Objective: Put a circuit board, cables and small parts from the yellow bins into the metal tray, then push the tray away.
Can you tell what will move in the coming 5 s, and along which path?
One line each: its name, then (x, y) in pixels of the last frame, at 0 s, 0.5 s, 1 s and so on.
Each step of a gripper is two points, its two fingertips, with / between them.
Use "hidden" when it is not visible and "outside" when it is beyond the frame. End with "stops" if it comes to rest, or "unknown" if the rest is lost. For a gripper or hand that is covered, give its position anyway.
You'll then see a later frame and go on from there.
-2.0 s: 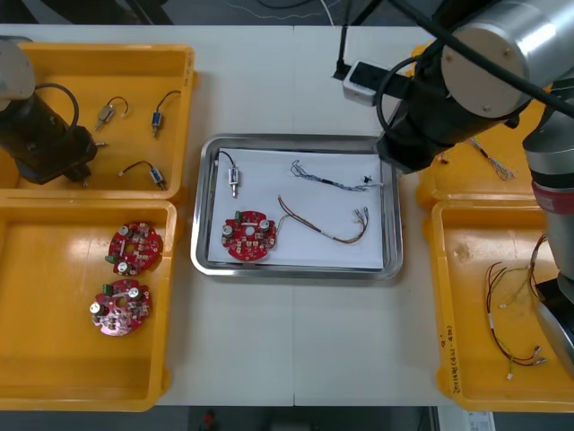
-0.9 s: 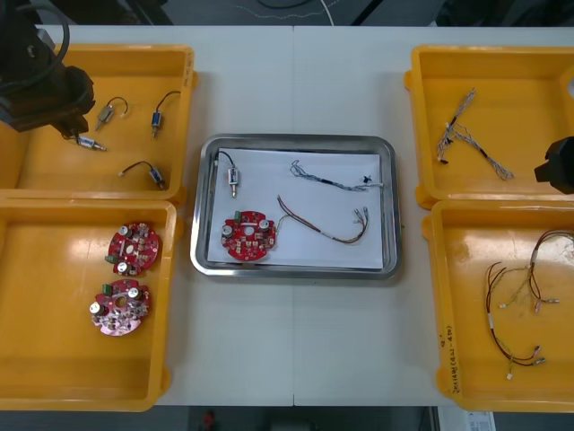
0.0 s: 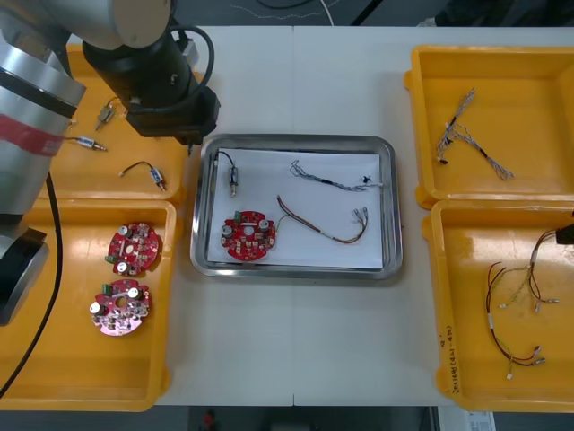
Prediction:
small silver solenoid with wire: (189, 136) (237, 154) (254, 168) stops
left gripper: (183, 135)/(196, 136) (231, 153)/(244, 154) (248, 168)/(261, 169) (246, 174)/(261, 175) (239, 170)/(265, 171) (231, 161)/(257, 161) (186, 148)/(214, 144) (108, 169)/(131, 155) (59, 193)/(76, 182) (32, 217)/(45, 207) (27, 229)/(39, 219)
right gripper: (559, 244)/(555, 232) (561, 252)/(558, 238) (565, 251)/(563, 237) (566, 252)/(563, 238) (568, 252)/(565, 238) (572, 242)/(570, 228) (518, 259)/(509, 244) (431, 274)/(420, 262) (371, 292)/(363, 278) (331, 304)/(327, 285) (314, 305)/(314, 285)

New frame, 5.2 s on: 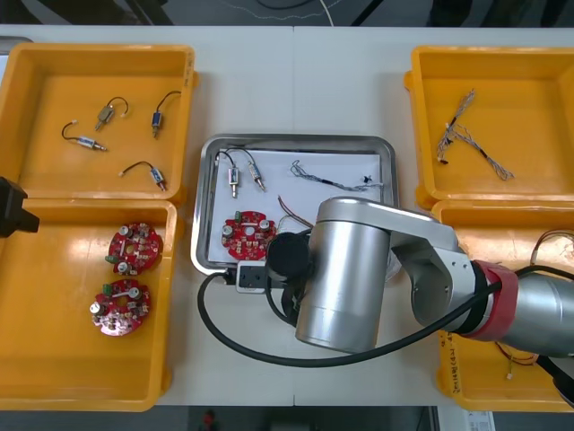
small silver solenoid with wire: (254, 171) (254, 171) (254, 172) (255, 169) (259, 147) (259, 115) (254, 90) (259, 71) (261, 59) stops
metal tray with white liner: (297, 207) (297, 207) (297, 207) (297, 203) (299, 181) (299, 146) (296, 116) (300, 95) (300, 85) stops
small silver solenoid with wire: (232, 175) (232, 175) (232, 175) (234, 172) (239, 151) (241, 119) (234, 95) (239, 75) (242, 64) stops
round red circuit board: (248, 236) (248, 236) (248, 236) (249, 232) (253, 208) (254, 173) (251, 145) (257, 124) (257, 112) stops
grey twisted cable: (335, 180) (335, 180) (335, 180) (336, 178) (339, 156) (338, 125) (331, 96) (334, 76) (335, 68) stops
red, black and yellow cable: (325, 224) (325, 224) (325, 225) (325, 222) (328, 200) (327, 165) (321, 134) (324, 114) (325, 105) hidden hidden
right gripper: (310, 304)/(310, 284) (307, 298)/(308, 278) (306, 295)/(307, 277) (305, 291)/(307, 272) (303, 267)/(305, 248) (298, 229)/(300, 210) (297, 194)/(299, 175) (301, 172)/(304, 153) (296, 163)/(301, 145) (289, 165)/(294, 147) (307, 184)/(312, 165)

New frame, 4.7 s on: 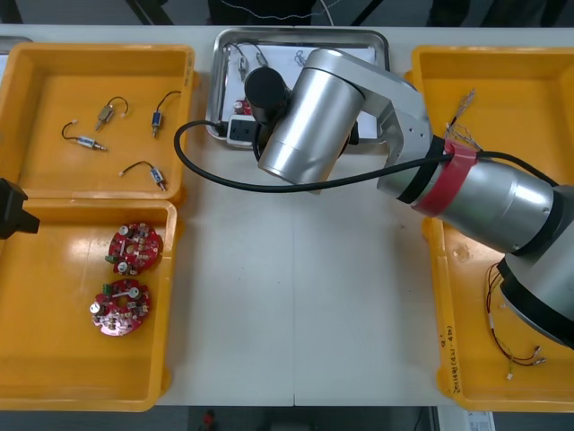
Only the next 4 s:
right gripper: (286, 165)/(291, 147) (324, 191)/(325, 171) (391, 207)/(382, 188) (477, 223)/(467, 207) (553, 238)/(549, 224) (566, 246)/(563, 232) stops

